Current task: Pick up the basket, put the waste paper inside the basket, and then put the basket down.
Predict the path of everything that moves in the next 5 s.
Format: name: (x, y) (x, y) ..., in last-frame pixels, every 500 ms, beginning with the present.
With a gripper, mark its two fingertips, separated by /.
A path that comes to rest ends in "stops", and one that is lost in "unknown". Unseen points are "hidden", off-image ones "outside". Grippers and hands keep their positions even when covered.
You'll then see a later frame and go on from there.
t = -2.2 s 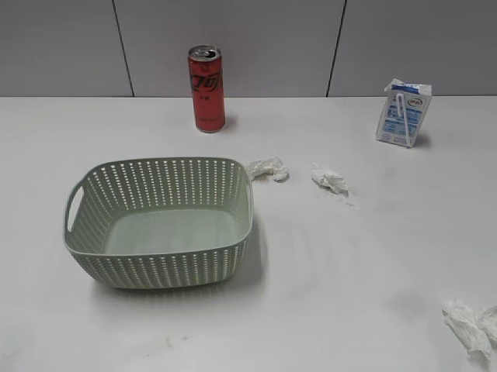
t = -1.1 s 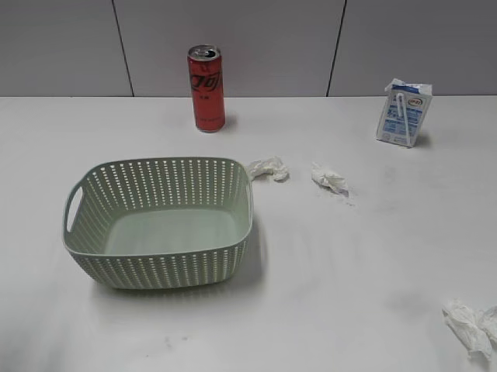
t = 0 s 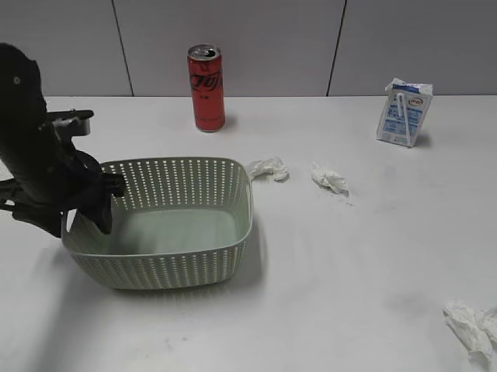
green perforated plastic basket: (159, 222) (149, 216) (138, 210) (130, 200) (130, 200) (129, 201) stops
large crumpled white tissue: (474, 329) (474, 329) (474, 329) (474, 329) (478, 332) (470, 309) (302, 79) (291, 92) (281, 105) (270, 119) (259, 132)
robot's left gripper: (66, 228)/(108, 229) (90, 231)/(91, 231) (65, 205)/(66, 205) (58, 202)/(58, 202) (58, 202)/(58, 202) (57, 202)/(57, 202) (56, 203)/(57, 203) (60, 209)/(60, 209) stops
robot's right gripper: outside outside outside outside (466, 336)/outside (479, 324)/(483, 324) (282, 78)/(286, 77) (141, 167)/(178, 146) (242, 91)/(281, 86) (317, 158)/(347, 157) (303, 178)/(330, 181)

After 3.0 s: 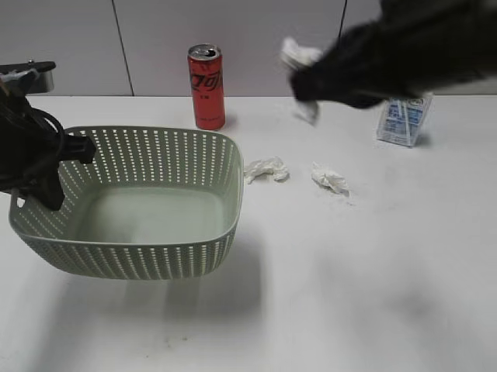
large crumpled white tissue: (303, 77) (292, 91) (282, 104) (271, 118) (260, 131) (250, 145) (239, 158) (228, 171) (218, 185) (207, 198) (196, 212)
robot's left gripper: (56, 203)/(57, 203) (59, 209)/(59, 209) (58, 209)/(59, 209) (59, 207)/(59, 207) (59, 206)/(60, 206) (54, 213)/(55, 213) (51, 218)/(51, 218) stops
robot's right gripper: (304, 94)/(307, 93) (145, 161)/(177, 143) (225, 94)/(265, 87) (317, 154)/(347, 153) (303, 178)/(330, 181) (349, 113)/(382, 109) outside outside outside outside (398, 117)/(433, 104)

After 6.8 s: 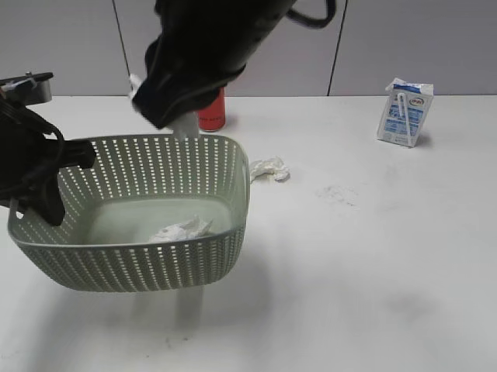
green perforated plastic basket: (130, 212) (127, 214) (107, 222) (104, 223) (108, 221) (124, 204) (132, 195) (132, 196) (130, 196) (143, 194) (171, 190)
large crumpled white tissue: (180, 233) (183, 239) (152, 255) (147, 258) (154, 255) (176, 232) (188, 221) (189, 221) (188, 221) (198, 218) (216, 212)
small crumpled white tissue: (165, 109) (144, 216) (116, 224) (112, 225) (117, 223) (137, 207) (144, 200) (138, 203) (131, 208) (140, 208) (163, 203)
twisted crumpled white tissue: (264, 169) (264, 169) (264, 169) (264, 169) (256, 164) (206, 83) (179, 125) (175, 212) (169, 216) (177, 215) (199, 210)
robot's left gripper: (57, 219)/(57, 219) (54, 219)/(54, 219) (21, 217)/(22, 217) (21, 217)/(22, 217) (26, 218)/(27, 219) (44, 213)/(45, 213) (61, 203)/(61, 203) (62, 203)/(63, 203) (62, 203)/(62, 203) (62, 196)/(62, 196) (92, 192)/(93, 192)
robot's right gripper: (161, 109)/(165, 105) (167, 145)/(203, 111) (264, 117)/(294, 102) (255, 175)/(278, 159) (267, 178)/(271, 175) (253, 32)/(254, 32) (152, 153)/(159, 150) (209, 127)/(250, 101) (410, 67)/(455, 56) (492, 112)/outside outside

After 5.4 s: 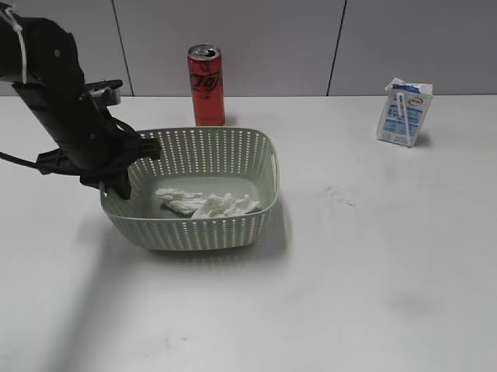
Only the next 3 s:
robot's left gripper: (128, 194)/(129, 194) (125, 197)/(135, 197) (56, 132)/(107, 136) outside outside stops

